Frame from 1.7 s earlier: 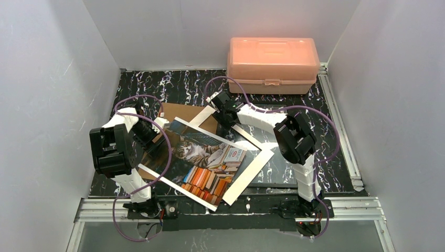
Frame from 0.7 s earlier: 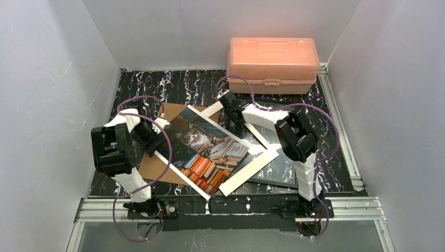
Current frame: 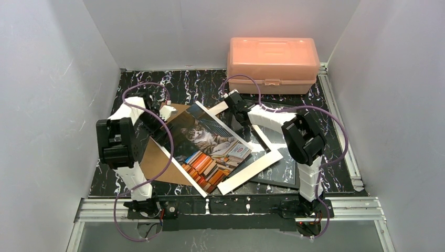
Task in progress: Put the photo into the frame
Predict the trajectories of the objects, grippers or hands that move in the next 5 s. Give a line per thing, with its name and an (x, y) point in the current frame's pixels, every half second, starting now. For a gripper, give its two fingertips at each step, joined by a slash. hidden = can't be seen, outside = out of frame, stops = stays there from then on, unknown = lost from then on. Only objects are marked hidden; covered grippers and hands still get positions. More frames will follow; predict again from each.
cream mat board: (227, 145) (226, 143) (216, 136) (214, 126) (230, 119) (243, 128) (255, 141) (259, 145) stops
cat photo print: (200, 147) (200, 145) (189, 147) (174, 149) (169, 150) stops
left gripper: (158, 141)/(166, 129) (158, 140)/(167, 128) (163, 133)/(171, 117) (163, 120)/(170, 101) (163, 121)/(171, 102) (165, 125)/(172, 105) (166, 127)/(173, 107) (166, 128)/(174, 108) (166, 128)/(175, 108) (175, 140)/(184, 120) (192, 160)/(203, 146)
right gripper: (243, 124)/(247, 121) (245, 122)/(248, 119) (232, 119)/(236, 116) (229, 115)/(233, 112) (248, 115)/(252, 112) (261, 119)/(265, 117) (271, 124)/(276, 122) (251, 147)/(258, 146) (213, 182)/(222, 184) (222, 184)/(225, 176) (254, 148)/(260, 143)

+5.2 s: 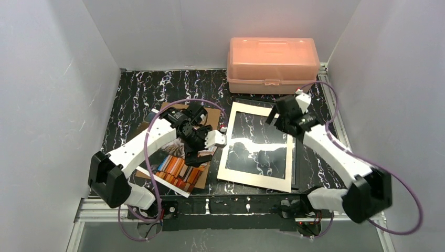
left gripper: (198, 165)/(211, 157) (197, 178)/(209, 176) (218, 182)/(226, 166) (226, 186)/(231, 173) (226, 186)/(231, 176) (223, 185)/(228, 175) (221, 182)/(224, 172) (220, 180)/(224, 169) (221, 179)/(225, 165) (222, 178)/(227, 163) (217, 169)/(224, 154)
right gripper: (268, 123)/(279, 130) (303, 109)/(313, 124) (299, 112)/(311, 129) (298, 112)/(310, 129) (298, 112)/(310, 129) (298, 112)/(310, 129) (298, 112)/(310, 129) (298, 112)/(310, 129) (298, 112)/(310, 129) (297, 113)/(310, 129) (287, 120)/(300, 134)

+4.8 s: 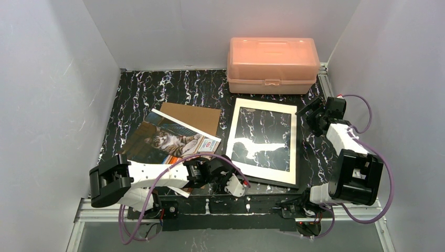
left gripper: (222, 178)/(227, 163) (212, 158)/(221, 144) (201, 137)/(216, 125) (173, 131)/(185, 116) (154, 134)/(163, 117) (153, 144)/(162, 129) (151, 148)/(160, 135) (152, 148)/(160, 135) (152, 149)/(161, 136) (153, 150)/(161, 137) (152, 145)/(160, 133)
right gripper: (296, 114)/(309, 130) (276, 127)/(288, 138) (255, 139)/(267, 145) (222, 130)/(234, 131) (207, 122)/(219, 122) (213, 130)/(224, 131) (213, 135)/(223, 137) (211, 136)/(221, 139) (208, 138)/(219, 141) (209, 141)/(217, 143) (210, 142)/(214, 143)

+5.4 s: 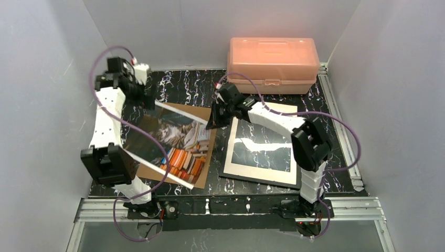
cat photo print: (169, 141) (165, 140) (162, 138) (159, 134) (163, 122) (166, 110) (166, 89) (170, 86) (171, 85) (171, 83) (176, 82)
left gripper: (147, 108)/(154, 104) (151, 104)/(157, 100) (154, 100)/(160, 97) (157, 96)/(162, 93) (158, 94)/(162, 91) (159, 92)/(163, 88) (149, 91)/(155, 86) (149, 90)/(156, 85) (150, 89)/(156, 84) (150, 87)/(156, 83) (148, 83)/(154, 78)
right gripper: (207, 128)/(210, 129) (193, 131)/(197, 132) (180, 134)/(185, 136) (168, 137)/(174, 140) (160, 141)/(170, 144) (152, 146)/(166, 148) (197, 120)/(212, 128) (200, 109)/(216, 120) (198, 101)/(215, 112) (196, 96)/(212, 106) (200, 98)/(217, 109)

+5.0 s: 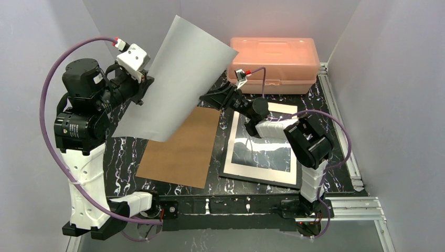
cat photo print: (176, 82) (178, 78) (177, 75) (178, 72) (181, 68) (181, 70) (178, 72) (176, 71) (183, 74) (200, 89) (220, 106)
left gripper: (149, 84)/(154, 79) (144, 78)/(150, 73) (143, 74)/(147, 70) (143, 72)/(148, 68) (146, 71)/(151, 67) (150, 75)/(154, 72) (152, 79)/(156, 76) (149, 79)/(153, 75) (147, 77)/(151, 73) (157, 95)/(163, 88) (169, 117)/(178, 106)
right gripper: (200, 97)/(216, 109) (204, 104)/(222, 115) (206, 108)/(219, 120) (209, 103)/(213, 115) (204, 99)/(217, 112) (206, 87)/(202, 96) (211, 79)/(199, 88) (212, 80)/(200, 89) (211, 86)/(206, 90) (224, 93)/(221, 95) (241, 100)/(238, 102)

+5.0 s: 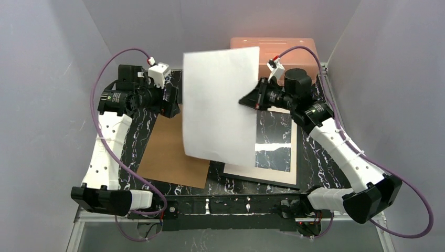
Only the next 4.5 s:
cat photo print: (220, 107) (256, 143) (258, 143) (260, 142) (262, 136) (259, 128) (256, 128) (256, 134) (257, 137) (257, 139)
left gripper: (169, 117)/(178, 107) (171, 125)/(178, 101) stops
right gripper: (241, 100)/(238, 102) (273, 128)/(271, 131) (275, 128)/(273, 131) (276, 126)/(274, 130) (274, 120)/(272, 123) (271, 113)/(269, 116) (269, 115)/(267, 117) (270, 120)/(268, 123) (271, 123)/(269, 127) (270, 125)/(268, 129)

